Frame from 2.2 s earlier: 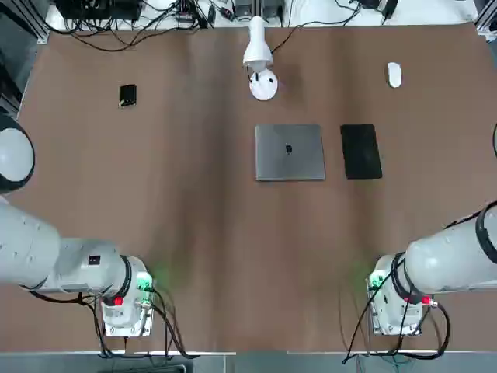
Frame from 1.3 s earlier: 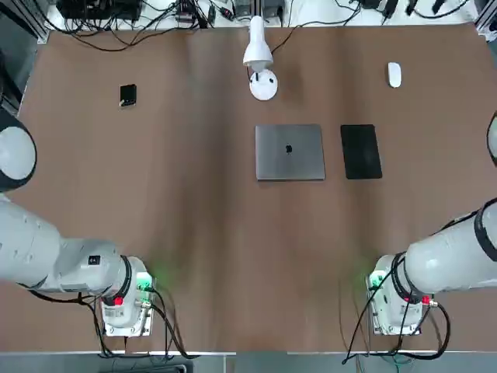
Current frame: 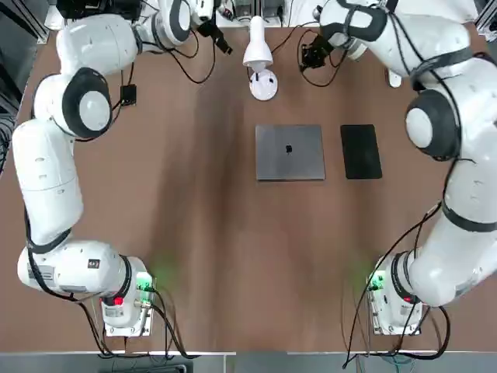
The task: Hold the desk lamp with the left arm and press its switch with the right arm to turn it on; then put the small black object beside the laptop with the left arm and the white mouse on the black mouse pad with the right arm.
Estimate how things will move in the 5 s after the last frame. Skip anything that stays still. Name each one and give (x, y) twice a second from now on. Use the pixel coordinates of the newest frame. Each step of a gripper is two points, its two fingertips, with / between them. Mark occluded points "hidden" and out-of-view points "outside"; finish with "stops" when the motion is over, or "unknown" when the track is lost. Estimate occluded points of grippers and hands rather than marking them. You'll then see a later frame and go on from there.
left gripper: (231, 53)/(232, 19) (244, 71)/(241, 40) (255, 80)/(251, 53) (259, 81)/(257, 61) (259, 80)/(259, 67) stops
right gripper: (301, 68)/(304, 70) (279, 76)/(282, 78) (270, 80)/(273, 81) stops

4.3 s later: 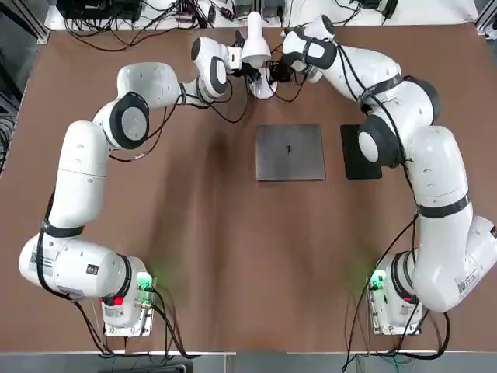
left gripper: (259, 77)/(260, 68) (260, 77)/(260, 69) (260, 78)/(260, 69) (260, 78)/(260, 69) (260, 78)/(260, 69) (260, 78)/(260, 69) (260, 78)/(260, 69) (260, 78)/(260, 67) (260, 79)/(259, 65) (254, 77)/(253, 60) (225, 67)/(225, 44)
right gripper: (268, 82)/(271, 84) (268, 81)/(271, 82) (267, 79)/(270, 81) (267, 77)/(270, 79) (269, 76)/(272, 78) (269, 78)/(272, 79) (268, 78)/(271, 80) (291, 68)/(299, 69) (314, 58)/(326, 59) (336, 50)/(353, 51) (357, 54)/(376, 53)

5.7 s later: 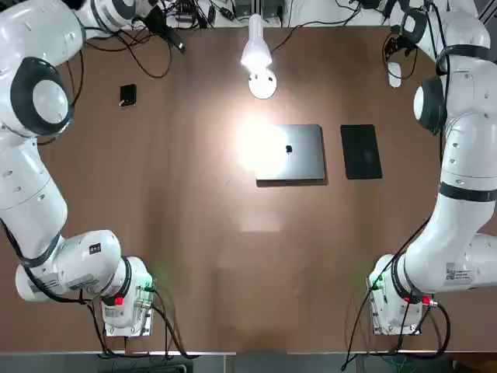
small black box: (128, 95) (128, 95) (128, 95) (128, 95) (128, 95) (128, 95) (128, 95) (128, 95) (128, 95) (132, 96) (152, 102)
white computer mouse: (394, 75) (394, 75) (394, 75) (393, 74) (382, 73) (376, 110) (370, 132) (366, 142) stops
left gripper: (184, 52)/(185, 21) (143, 41)/(154, 25) (114, 52)/(134, 48) (110, 82)/(130, 79) (116, 90)/(134, 85) (118, 93)/(136, 87) (119, 93)/(138, 88) (120, 93)/(138, 89) (119, 94)/(137, 91) (124, 96)/(141, 94) (143, 102)/(161, 100)
right gripper: (386, 60)/(407, 56) (386, 69)/(406, 67) (385, 75)/(405, 74) (386, 75)/(402, 74) (374, 73)/(390, 73) (368, 108)/(384, 108) (362, 130)/(378, 130) (358, 141)/(374, 140) (355, 132)/(373, 132) (355, 113)/(374, 115) outside

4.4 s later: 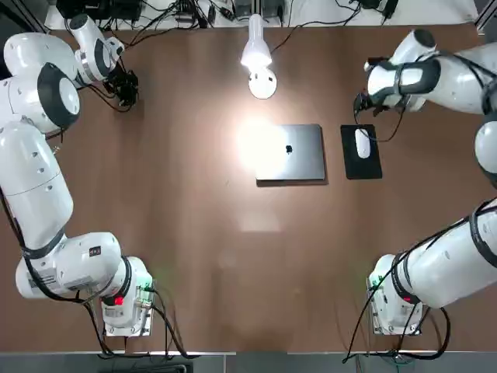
small black box: (128, 95) (148, 101) (168, 108) (188, 118) (209, 139) (220, 148) stops
left gripper: (120, 95)/(137, 93) (139, 101)/(157, 99) (159, 107)/(177, 105) (179, 117)/(198, 115) (200, 138)/(219, 137) (211, 148)/(229, 146) (212, 149)/(230, 148) (211, 150)/(231, 148) (201, 137)/(222, 134) (174, 102)/(196, 101) (155, 73)/(178, 72)

